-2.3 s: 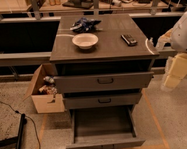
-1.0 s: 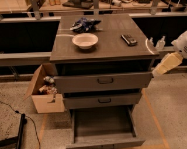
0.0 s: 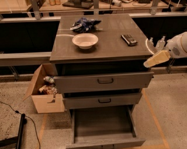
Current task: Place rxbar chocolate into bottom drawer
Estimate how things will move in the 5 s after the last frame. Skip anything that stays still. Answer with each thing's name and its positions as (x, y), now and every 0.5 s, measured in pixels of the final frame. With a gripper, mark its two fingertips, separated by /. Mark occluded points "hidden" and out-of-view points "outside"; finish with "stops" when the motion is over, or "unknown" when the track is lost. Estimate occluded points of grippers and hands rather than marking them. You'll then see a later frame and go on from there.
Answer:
black rxbar chocolate bar: (129, 40) (129, 40) (129, 40) (129, 40) (129, 40) (129, 40) (129, 40) (129, 40) (129, 40) (130, 38) (135, 33)
robot gripper with yellow fingers: (146, 65)/(146, 63) (141, 53)/(141, 52) (134, 44)/(135, 43) (126, 38)/(127, 37) (119, 36)/(120, 35) (117, 39)/(119, 37) (117, 41)/(118, 39) (118, 43)/(121, 40) (122, 42)/(124, 39) (127, 40)/(129, 37) (134, 36)/(137, 31)

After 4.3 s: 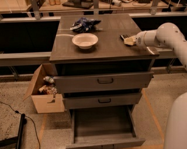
black rxbar chocolate bar: (128, 40) (133, 35) (138, 29) (140, 33) (138, 37) (131, 52) (124, 68) (119, 85) (115, 97) (118, 104) (120, 111)
robot gripper with yellow fingers: (125, 42)/(126, 39) (132, 38)/(134, 33) (139, 33)/(142, 28) (142, 38)/(145, 29) (140, 41)/(142, 33) (135, 57)/(134, 48) (130, 73)/(127, 63) (123, 90)/(119, 79) (119, 102)/(115, 91) (121, 109)/(118, 98) (123, 116)/(122, 106)

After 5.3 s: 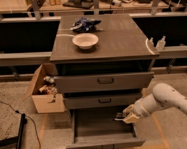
black rxbar chocolate bar: (121, 117) (120, 116) (118, 116) (114, 116) (108, 116) (103, 120) (99, 123) (97, 126) (97, 128) (99, 129) (99, 130)
robot gripper with yellow fingers: (123, 120)/(123, 112) (121, 119)/(122, 111) (117, 118)/(119, 111) (113, 118)/(115, 112) (106, 119)/(110, 113) (102, 123)/(105, 117) (98, 126)/(101, 120) (96, 128)/(100, 122) (96, 129)/(99, 124) (96, 132)/(101, 124) (101, 131)/(105, 123)

